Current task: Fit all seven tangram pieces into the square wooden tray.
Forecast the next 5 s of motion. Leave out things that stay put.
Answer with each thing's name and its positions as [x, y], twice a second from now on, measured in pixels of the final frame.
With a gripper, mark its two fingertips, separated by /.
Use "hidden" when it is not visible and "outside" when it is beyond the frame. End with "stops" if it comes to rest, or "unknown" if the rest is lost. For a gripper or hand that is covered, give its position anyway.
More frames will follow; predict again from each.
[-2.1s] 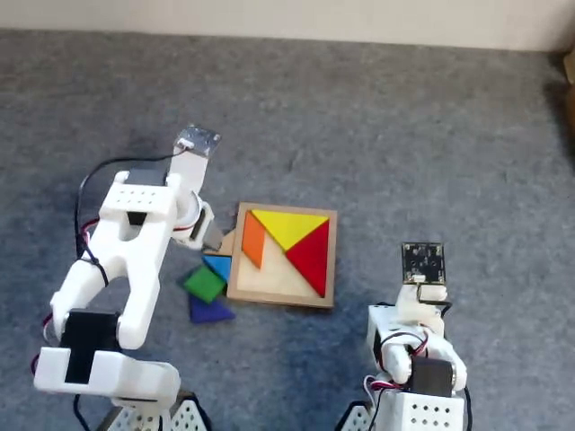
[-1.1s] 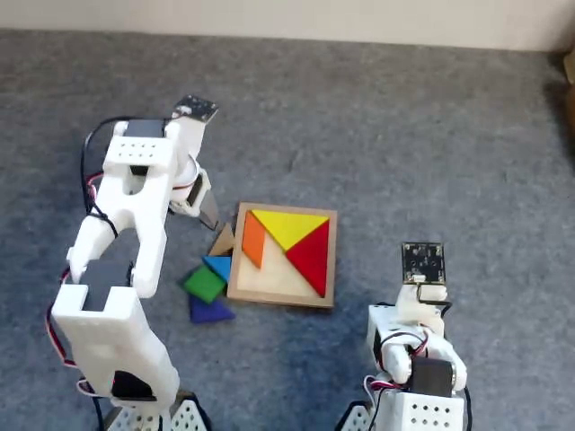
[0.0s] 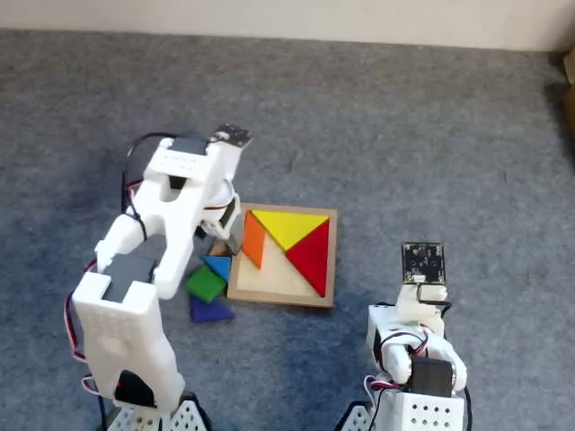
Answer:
small tan triangle: [221, 246] [204, 237] [190, 230] [200, 230] [246, 230] [261, 239] [272, 251] stops
left gripper: [199, 235]/[236, 253] [189, 229]/[222, 243] [181, 225]/[210, 236] [190, 226]/[216, 237] [234, 229]/[261, 239] [251, 236]/[279, 243] [252, 239]/[315, 234] [219, 235]/[277, 247] [195, 243]/[246, 267] [185, 267]/[229, 296] [184, 275]/[217, 302]

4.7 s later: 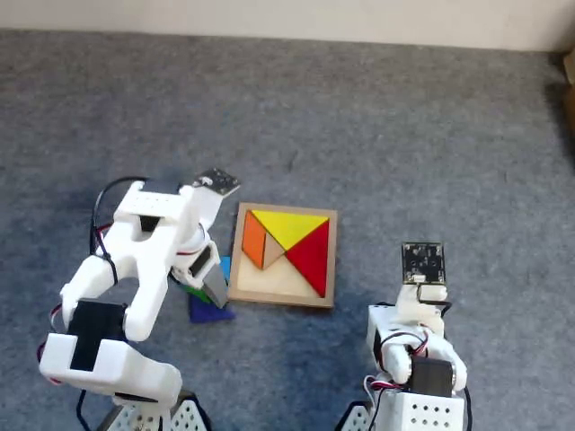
green square: [203, 284] [199, 282] [197, 279] [196, 279] [195, 279] [193, 277] [193, 275] [195, 273] [192, 274] [191, 273] [204, 265]
left gripper: [181, 277]/[222, 307] [185, 274]/[214, 299] [183, 271]/[205, 292] [182, 271]/[210, 295] [180, 271]/[215, 299] [180, 268]/[214, 294] [182, 263]/[217, 288] [184, 258]/[224, 283] [176, 260]/[214, 288] [181, 265]/[208, 292] [197, 257]/[222, 283]

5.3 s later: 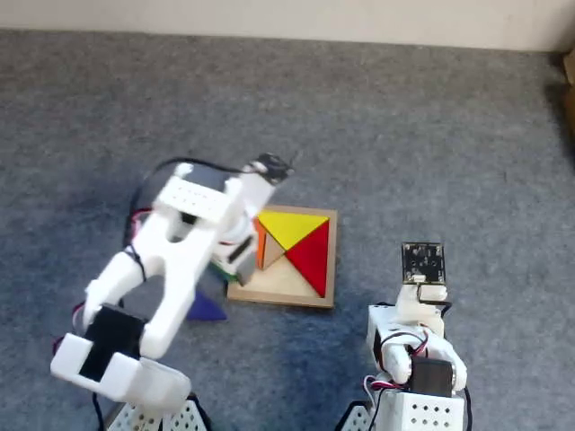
green square: [226, 266] [261, 261] [275, 269] [279, 271] stops
small light blue triangle: hidden hidden hidden hidden hidden hidden [221, 263] [221, 264] [218, 272] [213, 283] [214, 285]
left gripper: [221, 257]/[243, 284] [254, 254]/[275, 281] [266, 259]/[286, 286] [265, 256]/[288, 282] [261, 251]/[288, 276] [227, 246]/[265, 265] [183, 244]/[234, 254] [179, 249]/[225, 255] [175, 255]/[209, 263] [168, 258]/[186, 273] [164, 256]/[179, 274]

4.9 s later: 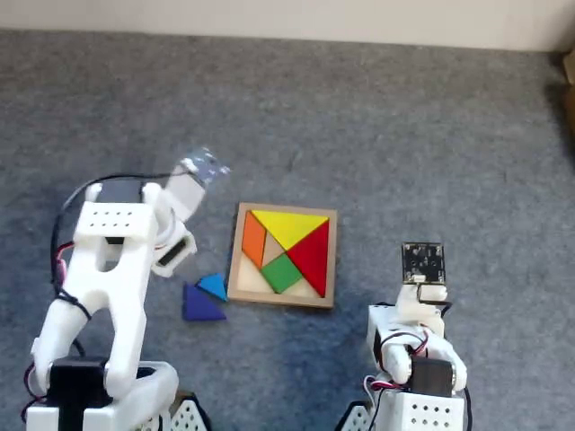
small light blue triangle: [214, 285] [214, 285] [215, 285] [215, 283] [215, 277] [215, 270] [217, 269] hidden hidden hidden [218, 273]
left gripper: [162, 256]/[176, 271] [175, 258]/[190, 285] [188, 261]/[204, 299] [195, 261]/[210, 303] [192, 260]/[206, 294] [190, 258]/[201, 285] [199, 254]/[213, 287] [211, 254]/[221, 288] [214, 257]/[223, 291] [209, 257]/[222, 295] [204, 258]/[220, 300]

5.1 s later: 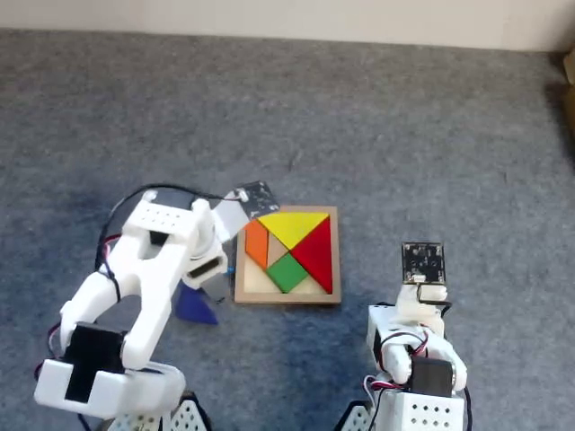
small light blue triangle: [218, 273] hidden hidden hidden [249, 268] hidden [311, 298] [311, 302] [304, 313] stops
left gripper: [203, 259]/[220, 301] [207, 262]/[221, 296] [210, 265]/[221, 291] [232, 259]/[242, 281] [258, 257]/[268, 277] [298, 271]/[307, 290] [304, 282]/[316, 301] [299, 285]/[316, 306] [293, 277]/[314, 301] [288, 288]/[307, 316] [283, 303]/[298, 336]

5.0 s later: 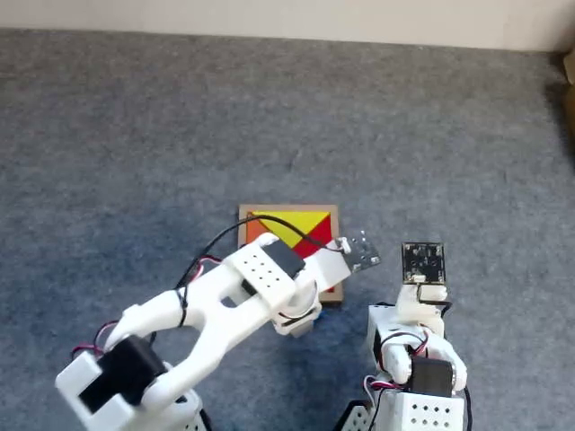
small light blue triangle: [303, 315] hidden hidden [301, 286] [301, 286] hidden hidden hidden hidden hidden hidden
square wooden tray: [289, 254] [289, 247] [289, 240] [289, 237] [289, 237] [289, 235] [288, 233] stops
left gripper: [283, 303]/[298, 336] [286, 296]/[300, 323] [290, 289]/[302, 311] [273, 244]/[288, 261] [290, 264]/[303, 289] [295, 271]/[307, 295] [297, 275]/[308, 296] [296, 263]/[307, 283] [298, 248]/[309, 266] [301, 247]/[313, 267] [301, 246]/[319, 273]

